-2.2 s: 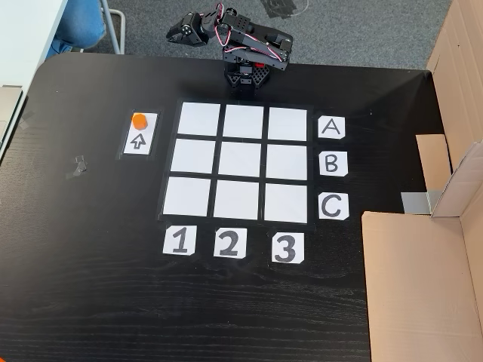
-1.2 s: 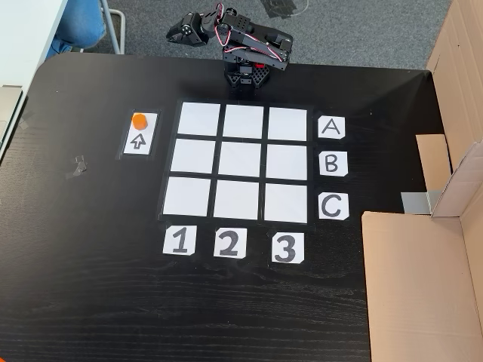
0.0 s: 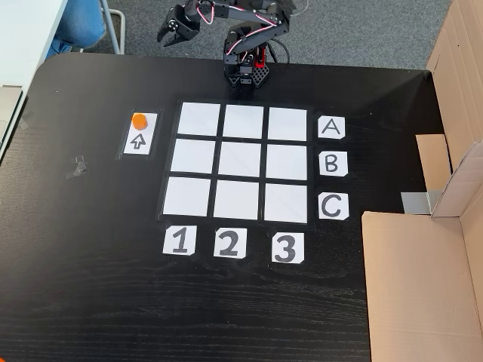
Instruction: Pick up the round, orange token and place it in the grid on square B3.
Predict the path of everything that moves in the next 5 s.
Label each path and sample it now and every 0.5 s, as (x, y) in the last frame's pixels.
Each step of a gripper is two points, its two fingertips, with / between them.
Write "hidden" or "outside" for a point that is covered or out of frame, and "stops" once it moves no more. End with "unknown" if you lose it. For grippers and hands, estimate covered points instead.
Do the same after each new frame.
round orange token: (139, 121) (139, 121) (139, 121) (139, 121) (139, 121) (139, 121) (139, 121) (139, 121) (139, 121) (140, 117) (143, 106)
gripper: (163, 45)/(162, 44) (164, 48)/(132, 42) (157, 56)/(117, 60) (146, 67)/(106, 82) (143, 79)/(114, 105) (147, 99)/(125, 130) (145, 108)/(124, 139) (146, 113)/(124, 146) (146, 120)/(141, 126) (138, 118)/(134, 123) (146, 108)/(142, 114)

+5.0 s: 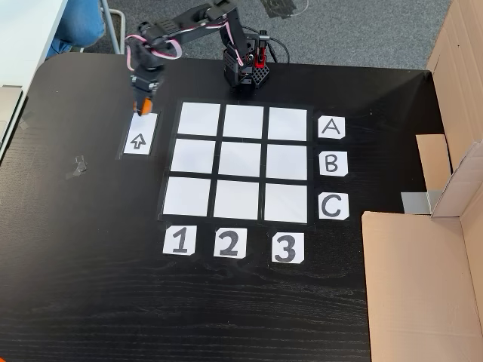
round orange token: (143, 106) (226, 119) (279, 135) (286, 146) (283, 152) stops
gripper: (146, 108)/(142, 114) (225, 127)/(225, 132) (289, 132)/(292, 138) (287, 145)/(289, 152) (283, 150)/(284, 157) (282, 153)/(283, 160) (281, 143)/(285, 172) (264, 114)/(262, 137) (182, 70)/(156, 48) (168, 53)/(156, 43) (170, 50)/(170, 50)

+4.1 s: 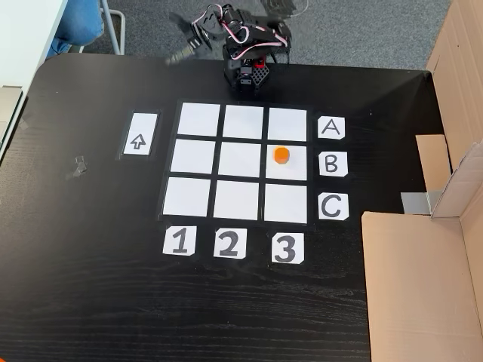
gripper: (176, 62)/(149, 36) (169, 53)/(163, 48) (170, 50)/(170, 50) stops

